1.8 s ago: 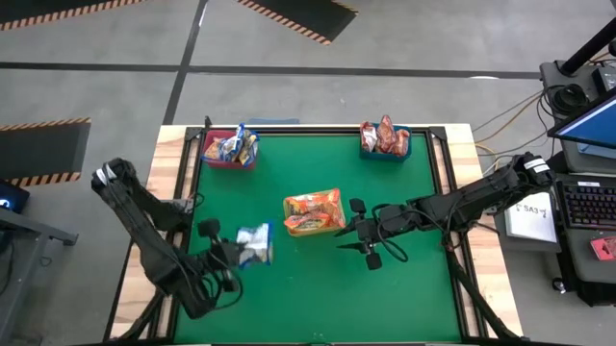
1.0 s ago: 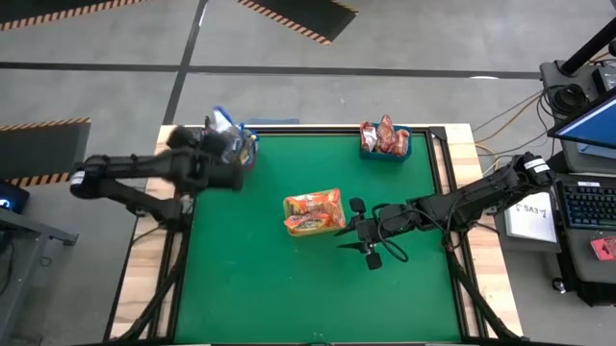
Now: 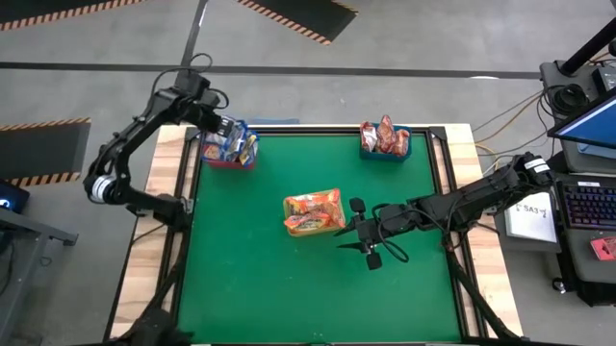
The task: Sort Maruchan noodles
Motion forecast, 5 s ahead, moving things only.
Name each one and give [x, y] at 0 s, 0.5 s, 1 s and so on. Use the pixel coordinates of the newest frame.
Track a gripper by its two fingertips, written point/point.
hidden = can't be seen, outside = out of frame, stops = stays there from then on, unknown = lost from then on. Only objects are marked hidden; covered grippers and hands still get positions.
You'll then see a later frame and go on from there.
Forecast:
blue and white snack packet: [227, 138] [225, 142] [223, 145] [223, 145] [223, 145] [223, 146] [221, 150] [219, 163] [214, 187] [213, 196] [213, 196]
robot's left gripper: [221, 128]/[221, 128] [221, 136]/[221, 136] [221, 137]/[221, 137] [220, 136]/[223, 138] [214, 125]/[220, 128] [220, 136]/[221, 137] [218, 136]/[219, 136] [215, 141]/[215, 141] [230, 147]/[230, 147] [226, 196]/[226, 196] [224, 198]/[225, 199]

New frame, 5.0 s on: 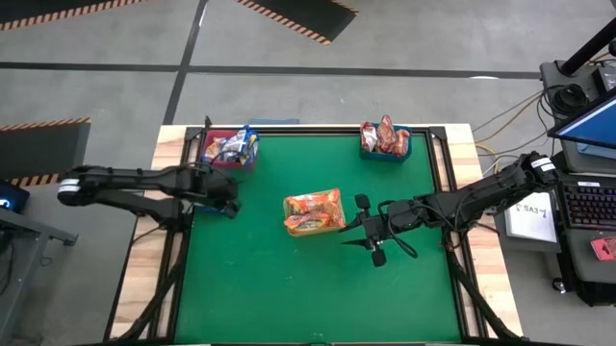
blue and white snack packet: [213, 196] [213, 196] [213, 196] [212, 194] [214, 177] [220, 152] [224, 147] [227, 146] [224, 146] stops
robot's left gripper: [224, 198]/[225, 199] [221, 194]/[231, 201] [220, 187]/[230, 196] [220, 192]/[224, 195] [224, 185]/[224, 185] [212, 142]/[212, 142] [215, 132]/[215, 133] [222, 137]/[225, 139] [217, 133]/[227, 137] [215, 129]/[219, 131] [223, 141]/[223, 141]

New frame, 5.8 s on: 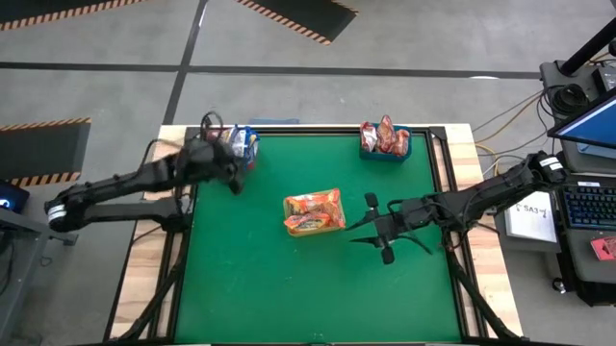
robot's left gripper: [249, 157]/[249, 157] [246, 180]/[246, 180] [243, 193]/[243, 193] [244, 196]/[244, 196] [244, 191]/[244, 191] stops
robot's right gripper: [348, 240]/[345, 231] [376, 224]/[375, 217] [396, 215]/[396, 208] [399, 207]/[399, 201] [394, 181]/[396, 177] stops

